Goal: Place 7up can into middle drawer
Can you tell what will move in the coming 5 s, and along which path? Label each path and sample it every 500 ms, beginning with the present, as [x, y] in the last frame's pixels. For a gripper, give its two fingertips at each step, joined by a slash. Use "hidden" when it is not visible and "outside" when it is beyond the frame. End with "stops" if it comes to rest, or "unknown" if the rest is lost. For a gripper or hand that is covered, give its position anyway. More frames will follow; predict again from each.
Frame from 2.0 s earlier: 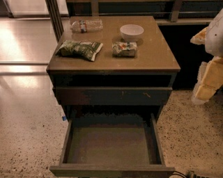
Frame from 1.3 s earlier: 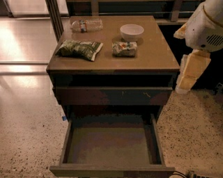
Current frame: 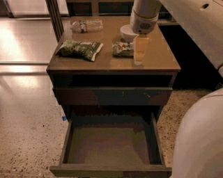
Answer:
crumpled 7up can: [124, 49] [124, 49] [124, 49] [124, 49] [124, 49] [124, 50] [124, 51] [121, 53] [121, 54] [119, 51] [117, 45]
robot gripper with yellow fingers: [138, 63]/[133, 31] [136, 62]/[134, 33] [136, 62]/[134, 34] [135, 64]/[134, 36] [134, 65]/[132, 39] [132, 67]/[131, 42] [130, 68]/[129, 45] [130, 67]/[129, 49] [130, 66]/[129, 51] [129, 64]/[128, 49] [128, 59]/[126, 43]

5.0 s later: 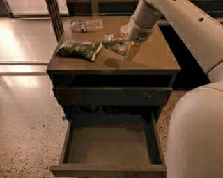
crumpled 7up can: [117, 45] [116, 48] [116, 54] [113, 62] [117, 67] [123, 88] [124, 97] [122, 105] [121, 112] [121, 121] [121, 130]
robot gripper with yellow fingers: [128, 59]/[126, 43] [127, 62]/[125, 46] [128, 70]/[125, 52] [127, 79]/[124, 60] [129, 84]/[127, 66] [133, 106]/[131, 89] [133, 114]/[132, 99] [131, 121]/[130, 106] [128, 128]/[128, 114] [127, 137]/[127, 123] [127, 146]/[126, 133]

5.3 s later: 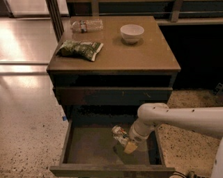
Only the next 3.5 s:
crumpled 7up can: [121, 136] [123, 141] [124, 143] [122, 144] stops
robot gripper with yellow fingers: [127, 152]/[126, 139] [128, 156]/[127, 144] [128, 158]/[128, 146] [127, 158]/[126, 146] [126, 158]/[125, 146] [126, 158]/[125, 146] [125, 160]/[126, 144] [125, 163]/[126, 141]

